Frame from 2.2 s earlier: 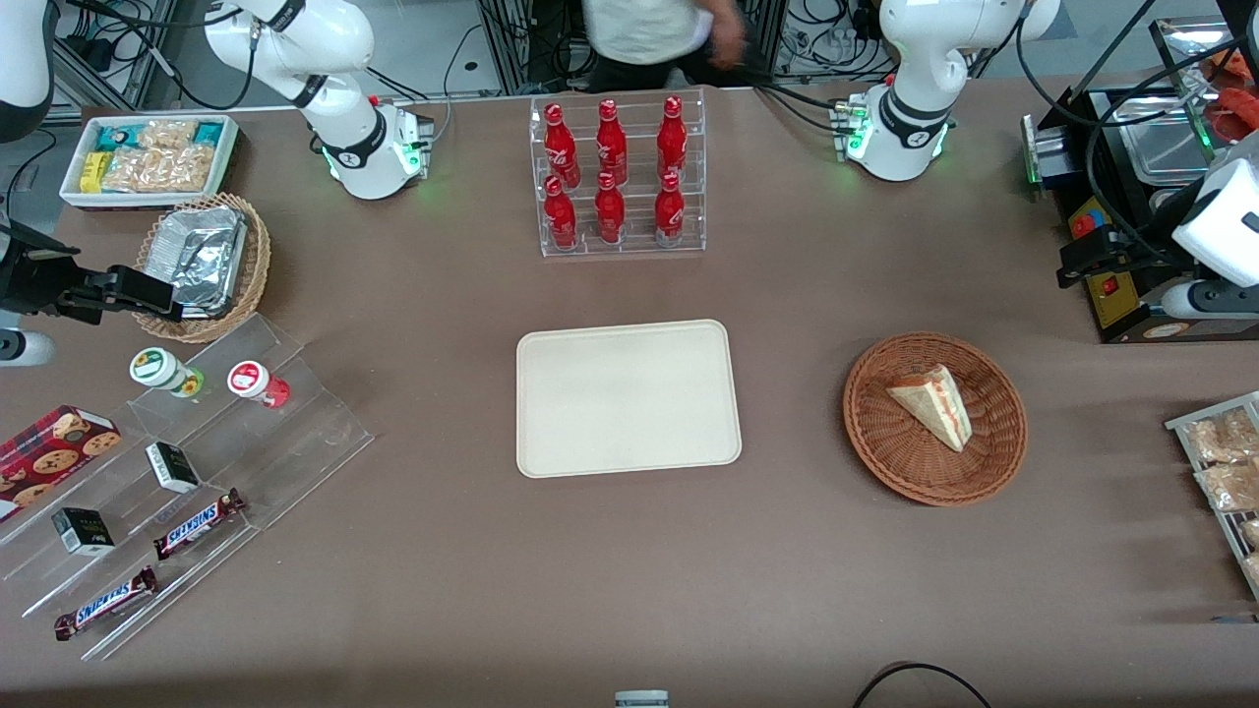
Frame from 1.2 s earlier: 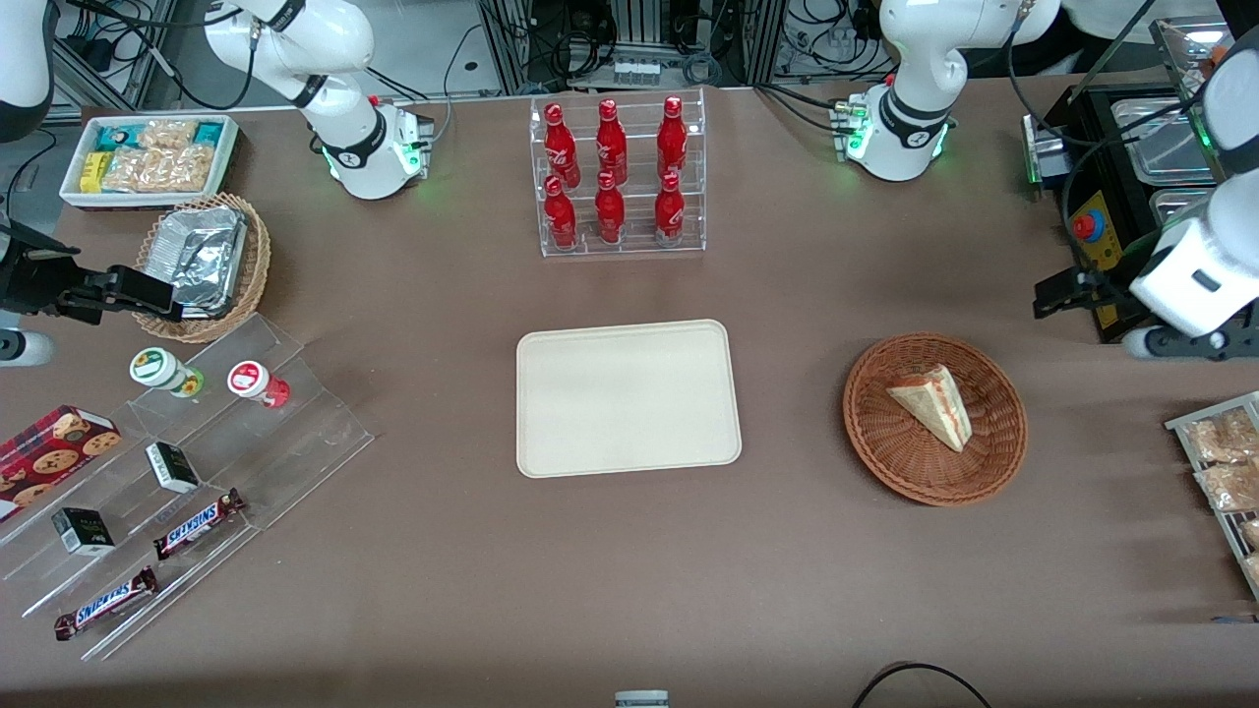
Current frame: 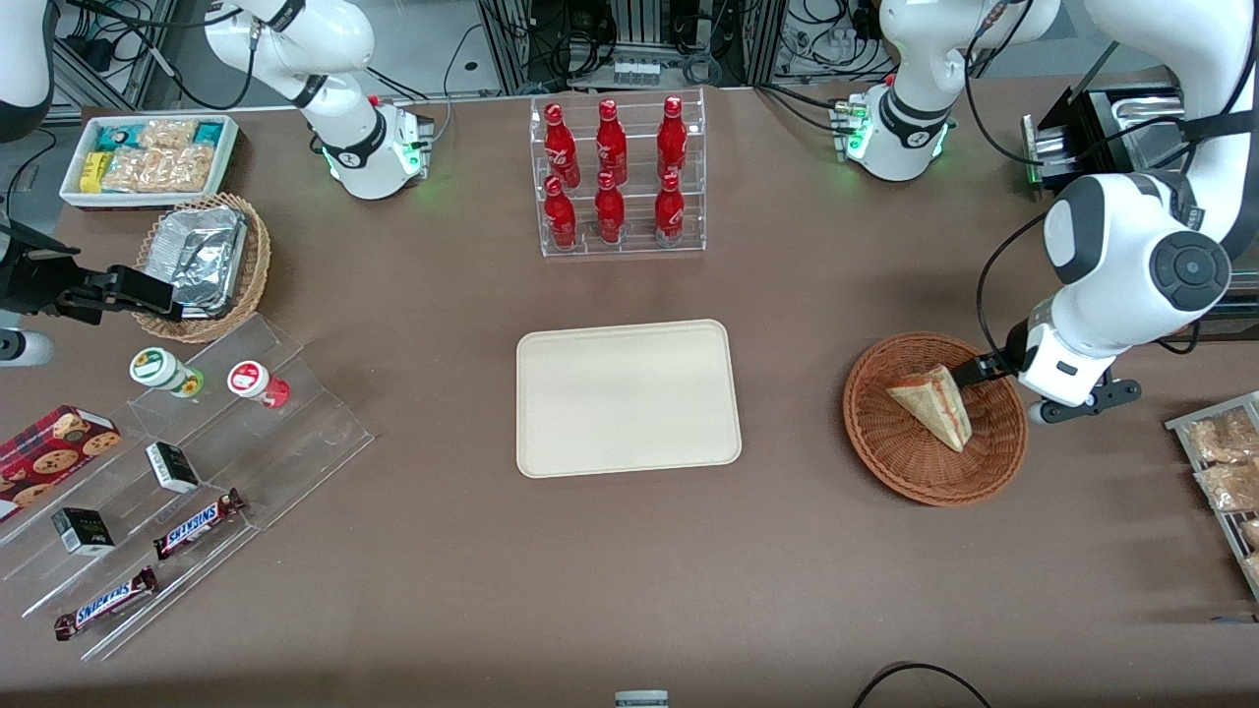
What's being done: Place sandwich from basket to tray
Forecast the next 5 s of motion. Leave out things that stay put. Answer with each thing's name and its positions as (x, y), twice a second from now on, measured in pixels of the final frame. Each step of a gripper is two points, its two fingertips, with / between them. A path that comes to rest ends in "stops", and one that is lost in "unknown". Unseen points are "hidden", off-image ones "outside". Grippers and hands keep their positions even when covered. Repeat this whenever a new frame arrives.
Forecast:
triangular sandwich: (934, 405) (934, 405) (934, 405) (934, 405) (934, 405) (934, 405) (915, 396) (841, 399) (749, 399) (697, 400) (651, 401)
gripper: (961, 382)/(1016, 366) (946, 393)/(991, 364) (934, 395)/(975, 363) (929, 405)/(966, 371) (921, 408)/(955, 374) (921, 398)/(940, 378) (914, 377)/(925, 369) (841, 375)/(849, 372) (747, 373)/(757, 371) (674, 370)/(684, 369) (646, 381)/(655, 380)

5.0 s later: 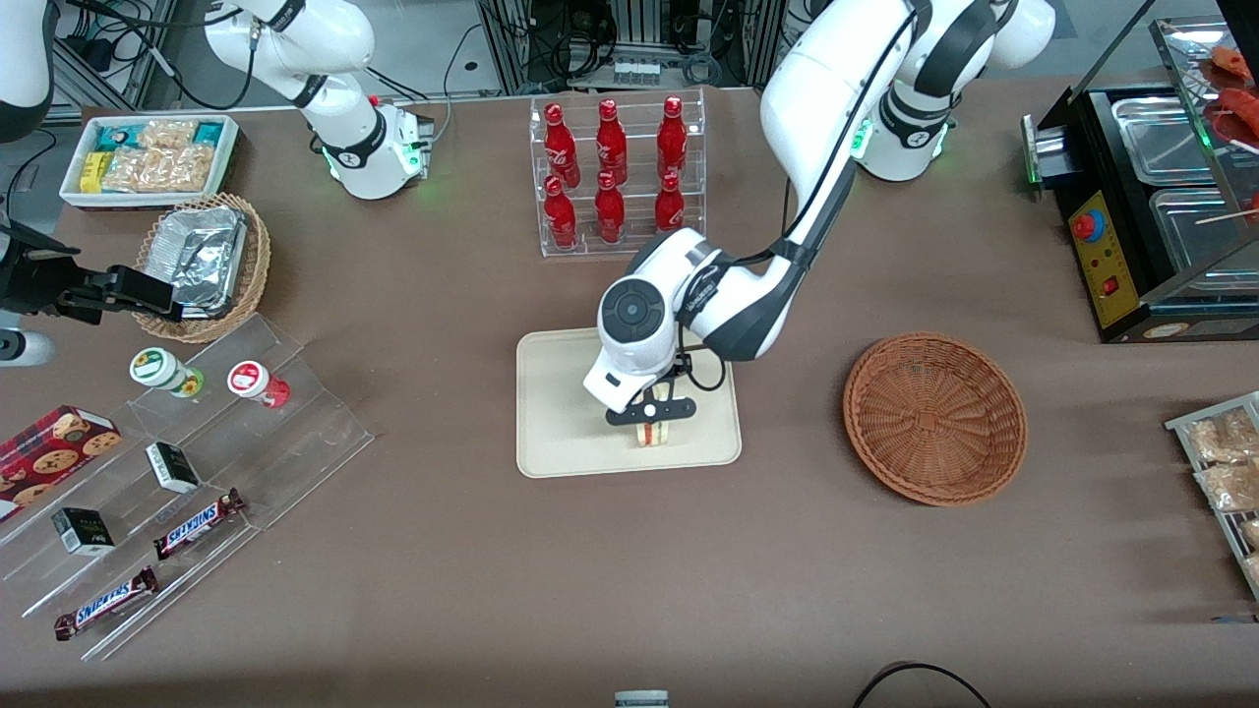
gripper: (646, 381)/(655, 380) (635, 383)/(643, 381) (624, 375)/(632, 374) (621, 374)/(630, 372) (600, 379)/(642, 371) (593, 365)/(650, 354) (636, 360)/(699, 354) (743, 370)/(811, 369) (887, 358)/(957, 367) (984, 340)/(1056, 347) (998, 304)/(1071, 310)

